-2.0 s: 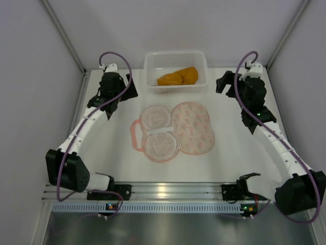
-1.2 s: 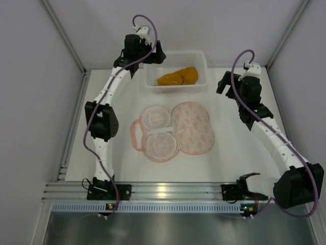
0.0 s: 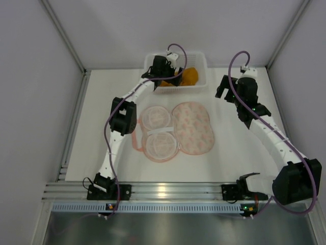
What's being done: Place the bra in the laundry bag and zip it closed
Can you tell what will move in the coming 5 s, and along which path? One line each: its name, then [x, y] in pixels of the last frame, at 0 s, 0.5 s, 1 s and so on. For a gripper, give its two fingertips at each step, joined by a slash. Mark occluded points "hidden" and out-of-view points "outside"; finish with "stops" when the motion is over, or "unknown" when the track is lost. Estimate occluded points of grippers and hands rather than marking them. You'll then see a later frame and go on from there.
mustard yellow bra: [179, 78] [180, 81] [181, 81] [176, 71] [169, 63] [179, 107] [182, 115] [183, 105] [185, 135] [184, 138] [184, 138]
robot's left gripper: [170, 74]/[182, 80] [172, 81]/[182, 86] [177, 81]/[177, 81] [176, 60]/[176, 60] [171, 49]/[171, 49] [181, 94]/[181, 94] [186, 101]/[186, 101] [190, 99]/[190, 99] [185, 127]/[186, 128] [162, 121]/[177, 127] [173, 143]/[187, 150]
robot's right gripper: [219, 88]/[236, 92] [219, 89]/[237, 93] [219, 89]/[237, 93] [218, 89]/[236, 93] [220, 86]/[237, 92] [220, 108]/[236, 114] [219, 113]/[235, 119] [220, 113]/[236, 119] [221, 109]/[239, 113] [205, 116]/[221, 117] [203, 117]/[219, 118]

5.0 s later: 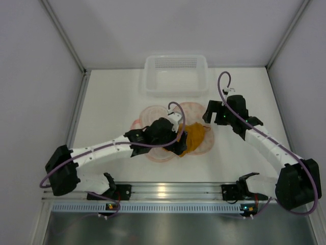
mustard yellow bra: [184, 138] [184, 138] [184, 137] [180, 131] [175, 132] [170, 142] [170, 143] [170, 143] [170, 143] [177, 137] [184, 134]
robot's left gripper: [173, 140]/[187, 148] [176, 145]/[188, 152] [181, 150]/[189, 155] [183, 141]/[183, 141] [173, 145]/[173, 145] [148, 138]/[158, 140] [144, 146]/[156, 144] [150, 150]/[161, 149] [151, 150]/[162, 149] [153, 151]/[163, 150] [162, 145]/[174, 146]
robot's right gripper: [203, 117]/[219, 118] [207, 116]/[223, 118] [207, 118]/[223, 120] [205, 120]/[220, 121] [198, 123]/[214, 123] [193, 125]/[208, 124] [181, 130]/[195, 129] [177, 132]/[186, 135] [180, 134]/[180, 134] [187, 120]/[187, 120] [200, 122]/[200, 122]

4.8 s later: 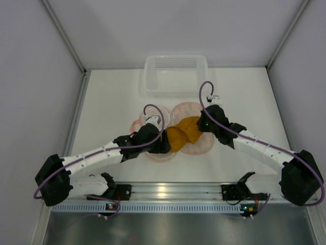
mustard yellow bra: [183, 133] [185, 134] [186, 135] [186, 135] [183, 127] [183, 122] [184, 124] [187, 129] [189, 131] stops
robot's left gripper: [160, 147]/[171, 148] [159, 145]/[170, 141] [165, 143]/[175, 138] [169, 138]/[170, 138] [159, 116]/[159, 116] [166, 100]/[166, 100] [174, 101]/[174, 101] [173, 101]/[183, 108] [156, 117]/[168, 115] [168, 127]/[180, 123] [167, 128]/[178, 123]
robot's right gripper: [197, 122]/[197, 122] [201, 122]/[201, 122] [201, 126]/[201, 126] [201, 126]/[201, 126] [200, 123]/[200, 123] [195, 133]/[195, 133] [199, 142]/[199, 142] [197, 143]/[197, 143] [184, 121]/[198, 116] [182, 109]/[194, 110] [175, 109]/[184, 109]

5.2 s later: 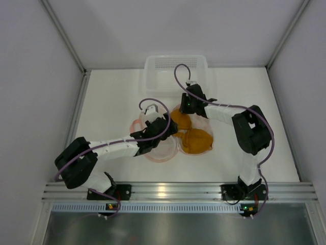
mustard yellow bra: [190, 132] [191, 130] [194, 128] [196, 130] [197, 129] stops
robot's left gripper: [165, 129]/[177, 124] [166, 128]/[177, 124] [175, 128]/[186, 126] [176, 115]/[186, 112] [187, 112]/[193, 110] [179, 106]/[189, 105] [188, 120]/[198, 123] [190, 124]/[199, 126] [192, 123]/[201, 125] [192, 124]/[192, 124] [193, 116]/[194, 117]
robot's right gripper: [180, 110]/[182, 110] [189, 107]/[189, 107] [198, 106]/[198, 106] [204, 110]/[204, 110] [207, 110]/[207, 110] [206, 110]/[206, 110] [210, 109]/[210, 109] stops

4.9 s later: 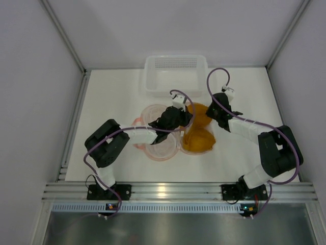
mustard yellow bra: [198, 128] [199, 128] [198, 128] [195, 125] [194, 125] [193, 128] [193, 128] [192, 129] stops
robot's left gripper: [193, 115]/[193, 115] [191, 123]/[198, 125] [197, 122]/[198, 122] [190, 115]/[190, 115] [186, 118]/[186, 118] [184, 124]/[184, 124] [182, 124]/[182, 124] [179, 125]/[181, 125] [168, 105]/[178, 105] [174, 104]/[182, 104] [182, 107]/[189, 107]
robot's right gripper: [209, 110]/[209, 110] [209, 110]/[209, 110] [208, 110]/[208, 110] [207, 109]/[207, 109] [203, 109]/[203, 109] [202, 111]/[202, 111] [201, 111]/[201, 111] [200, 112]/[200, 112] [196, 109]/[202, 109] [195, 98]/[201, 98] [206, 108]/[212, 109]

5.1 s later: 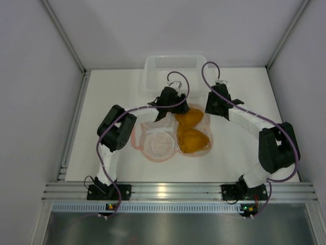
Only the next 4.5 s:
mustard yellow bra: [192, 131] [193, 133] [193, 135] [193, 136] [193, 134] [193, 134] [193, 134] [193, 134] [193, 134] [184, 133]
robot's left gripper: [182, 108]/[190, 109] [186, 109]/[194, 111] [187, 112]/[194, 113] [190, 113]/[197, 114] [184, 99]/[195, 102] [133, 114]/[146, 111] [122, 132]/[135, 128] [125, 133]/[135, 131] [132, 129]/[132, 129] [127, 107]/[127, 107]
robot's right gripper: [207, 109]/[213, 110] [209, 113]/[213, 114] [208, 115]/[211, 116] [209, 115]/[210, 116] [202, 105]/[212, 107] [203, 107]/[219, 110] [206, 122]/[222, 124] [210, 123]/[227, 126] [212, 122]/[230, 126] [207, 123]/[224, 126]

